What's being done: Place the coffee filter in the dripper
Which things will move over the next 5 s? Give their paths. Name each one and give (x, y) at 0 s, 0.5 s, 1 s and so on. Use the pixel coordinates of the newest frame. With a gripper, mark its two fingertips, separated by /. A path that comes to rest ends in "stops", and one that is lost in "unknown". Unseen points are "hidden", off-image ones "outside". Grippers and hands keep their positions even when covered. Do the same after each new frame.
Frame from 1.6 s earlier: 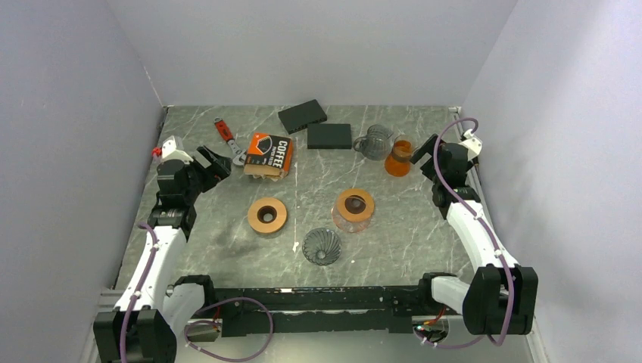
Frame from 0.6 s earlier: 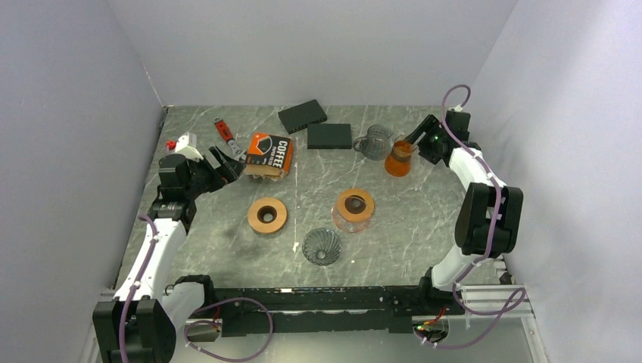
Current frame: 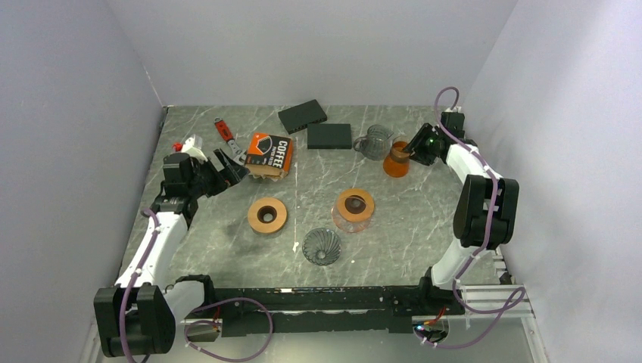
clear glass pitcher with handle: (374, 142) (374, 142) (374, 142) (374, 143) (372, 144) (369, 150) (349, 156) (324, 163) (317, 166) stops
robot's left gripper: (228, 181)/(247, 170) (230, 180)/(249, 169) (223, 174)/(245, 163) (214, 180)/(239, 171) (207, 180)/(232, 171) (205, 181)/(231, 172) (205, 182)/(230, 173) (206, 182)/(231, 173) stops
robot's right gripper: (403, 150)/(411, 157) (403, 142)/(422, 152) (374, 121)/(396, 125) (359, 130)/(377, 132) (354, 140)/(364, 140) (360, 145)/(361, 145) (350, 153)/(352, 153) (320, 158)/(322, 157) (307, 166)/(309, 165) (296, 166)/(314, 158) (319, 151)/(338, 150)

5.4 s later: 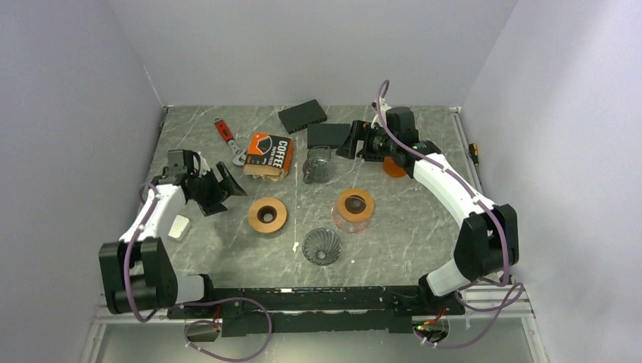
wooden dripper ring: (267, 216) (267, 216) (265, 209) (266, 191) (268, 168) (266, 169) (265, 170) (265, 170) (266, 172) (289, 167) (317, 154)
robot's left gripper: (227, 208)/(245, 194) (242, 221)/(264, 212) (250, 219)/(259, 216) (249, 208)/(259, 205) (251, 170)/(262, 169) (250, 168)/(260, 169) (248, 168)/(259, 169) (248, 168)/(259, 169) (241, 165)/(264, 167) (234, 161)/(261, 162) (223, 171)/(252, 169)
robot's right gripper: (337, 152)/(357, 154) (336, 156)/(355, 158) (334, 163)/(352, 166) (332, 168)/(348, 172) (315, 168)/(328, 171) (286, 174)/(294, 178) (278, 171)/(286, 176) (275, 171)/(278, 172) (277, 173)/(278, 174) (300, 167)/(302, 168) (331, 156)/(332, 157)

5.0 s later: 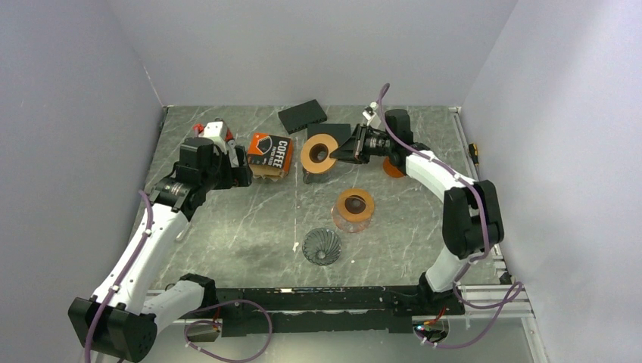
robot's left gripper: (222, 174)/(251, 172) (221, 177)/(251, 174) (221, 178)/(251, 176) (221, 178)/(251, 176) (222, 178)/(252, 176) (222, 178)/(252, 176) (222, 179)/(252, 176) (229, 182)/(257, 179) (272, 213)/(294, 211) (294, 231)/(310, 233) (304, 237)/(310, 239)
robot's right gripper: (331, 156)/(332, 157) (332, 152)/(333, 153) (331, 151)/(332, 152) (331, 150)/(332, 154) (331, 156)/(337, 164) (327, 157)/(335, 164) (326, 162)/(338, 169) (334, 156)/(349, 161) (340, 164)/(355, 169) stops

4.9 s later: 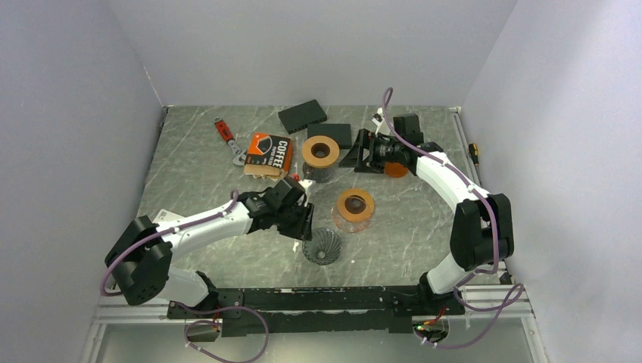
ribbed glass dripper cone: (322, 247) (324, 244) (312, 238) (304, 216) (304, 189) (311, 165) (313, 149) (318, 139) stops
robot's left gripper: (301, 235)/(311, 238) (310, 238)/(310, 238) (301, 233)/(301, 233) (291, 218)/(291, 218) (285, 186)/(285, 186) (293, 169)/(293, 169) (298, 148)/(298, 148) (306, 138)/(306, 138) stops
robot's right gripper: (340, 164)/(355, 169) (340, 165)/(356, 170) (341, 165)/(356, 170) (343, 164)/(359, 169) (353, 157)/(373, 160) (372, 153)/(399, 157) (372, 157)/(398, 161) (369, 159)/(395, 163) (368, 159)/(393, 163) (364, 161)/(389, 164) (361, 161)/(385, 165)

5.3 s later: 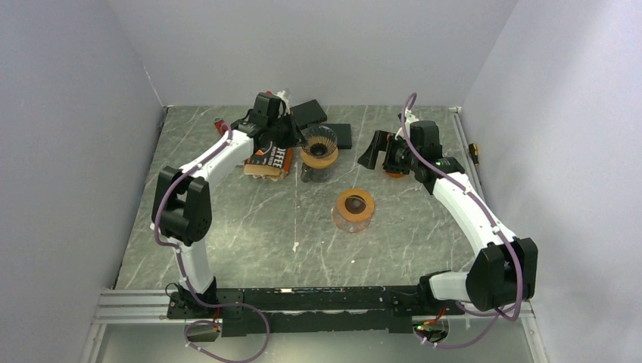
robot's left gripper: (307, 143)/(307, 143) (303, 145)/(310, 143) (296, 135)/(310, 130) (297, 141)/(307, 137) (299, 141)/(307, 138) (301, 139)/(306, 136) (300, 139)/(307, 135) (288, 133)/(304, 128) (245, 162)/(268, 157) (244, 190)/(259, 182) (244, 174)/(249, 167)
robot's right gripper: (359, 160)/(383, 164) (354, 156)/(377, 161) (341, 137)/(357, 143) (334, 133)/(342, 138) (333, 134)/(337, 138) (332, 134)/(335, 136) (333, 133)/(336, 136) (335, 122)/(345, 127) (356, 135)/(369, 137) (362, 156)/(376, 159) (363, 159)/(377, 162)

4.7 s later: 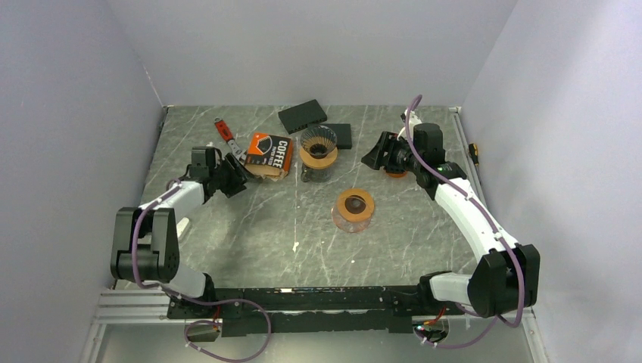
robot's left gripper: (246, 186)/(256, 177) (245, 172)/(249, 167) (242, 172)/(247, 165) (244, 170)/(246, 166) (244, 168)/(244, 167) (241, 169)/(245, 164) (243, 169)/(247, 164) (243, 171)/(250, 163) (245, 167)/(247, 165) (246, 165)/(246, 165) (245, 171)/(245, 171)

